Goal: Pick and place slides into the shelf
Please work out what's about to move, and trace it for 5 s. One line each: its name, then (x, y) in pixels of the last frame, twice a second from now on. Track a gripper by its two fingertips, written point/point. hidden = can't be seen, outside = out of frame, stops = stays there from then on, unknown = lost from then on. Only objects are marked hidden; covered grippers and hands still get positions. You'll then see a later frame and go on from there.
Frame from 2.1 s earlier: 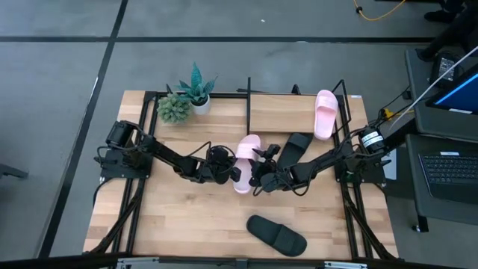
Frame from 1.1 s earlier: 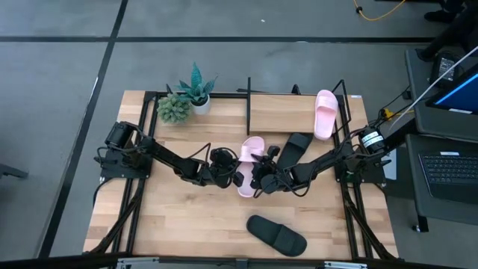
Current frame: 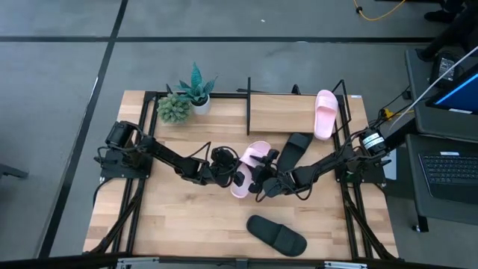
pink slide sandal: (250, 169) (249, 168) (250, 167) (251, 169) (252, 169) (252, 169) (251, 166) (255, 162) (272, 148) (287, 132) (291, 123)
robot's left gripper: (243, 160)/(244, 160) (243, 158)/(243, 158) (243, 158)/(243, 158) (243, 163)/(243, 163) (243, 164)/(243, 164) (243, 163)/(244, 164) (240, 164)/(244, 169) (227, 165)/(229, 169) (225, 166)/(225, 166) (226, 159)/(226, 159) (226, 154)/(226, 154)
robot's right gripper: (246, 164)/(250, 156) (247, 169)/(250, 162) (249, 166)/(251, 161) (250, 162)/(252, 158) (251, 161)/(253, 157) (251, 160)/(252, 159) (251, 160)/(252, 159) (254, 155)/(254, 154) (274, 138)/(274, 138) (289, 120)/(289, 119) (291, 112)/(292, 111)

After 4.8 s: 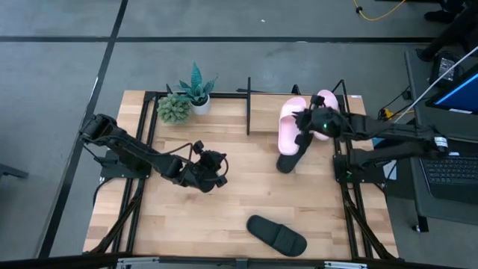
pink slide sandal: (291, 126) (291, 120) (297, 118) (299, 117) (301, 116) (303, 115) stops
robot's right gripper: (292, 114)/(292, 113) (292, 109)/(292, 108) (296, 108)/(296, 107) (294, 111)/(294, 111) (298, 106)/(299, 106) (302, 106)/(302, 105) (304, 105)/(304, 104) (303, 106)/(303, 105) (302, 107)/(302, 104) stops

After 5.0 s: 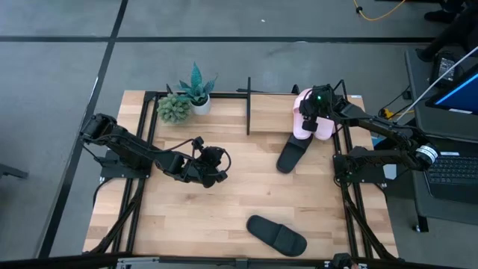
robot's left gripper: (225, 150)/(225, 150) (225, 150)/(225, 150) (225, 152)/(225, 152) (225, 152)/(225, 152) (227, 153)/(227, 153) (231, 161)/(231, 161) (239, 177)/(239, 177) (239, 181)/(239, 181) (239, 181)/(239, 181) (238, 186)/(238, 186) (235, 194)/(235, 194)
robot's right gripper: (300, 110)/(303, 101) (300, 112)/(303, 103) (294, 112)/(297, 103) (285, 119)/(288, 111) (289, 127)/(289, 127) (288, 158)/(289, 158) (284, 173)/(284, 173) (287, 187)/(287, 187) (288, 202)/(288, 202) (283, 222)/(283, 222) (290, 249)/(290, 249)

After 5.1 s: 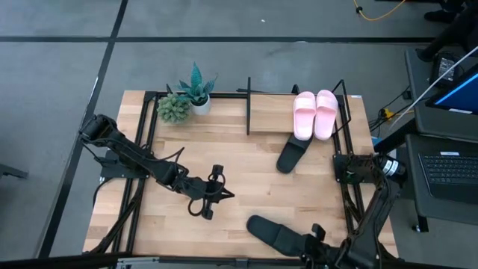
black slide sandal: (277, 235) (277, 235) (277, 235) (277, 235) (276, 235) (267, 226) (262, 217) (258, 211) stops
robot's right gripper: (291, 252)/(291, 251) (291, 259)/(292, 259) (287, 261)/(292, 256) (284, 257)/(293, 250) (281, 251)/(290, 244) (275, 239)/(283, 230) (273, 227)/(282, 217) (270, 218)/(278, 209) (267, 221)/(274, 212) (261, 221)/(267, 212) (258, 224)/(263, 215)

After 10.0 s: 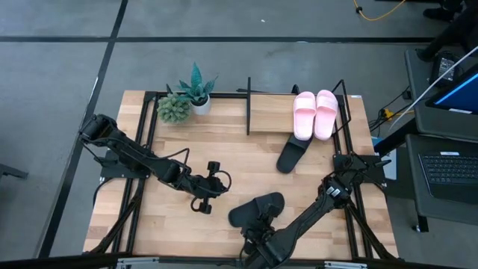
black slide sandal: (257, 209) (257, 209) (257, 210) (258, 212) (258, 214) (259, 217) (260, 219) stops
robot's right gripper: (254, 223)/(257, 217) (254, 217)/(258, 211) (254, 218)/(259, 209) (260, 219)/(267, 208) (266, 220)/(272, 209) (268, 223)/(272, 211) (267, 221)/(270, 209) (264, 223)/(268, 211) (261, 225)/(265, 213) (258, 220)/(263, 209) (261, 216)/(262, 212)

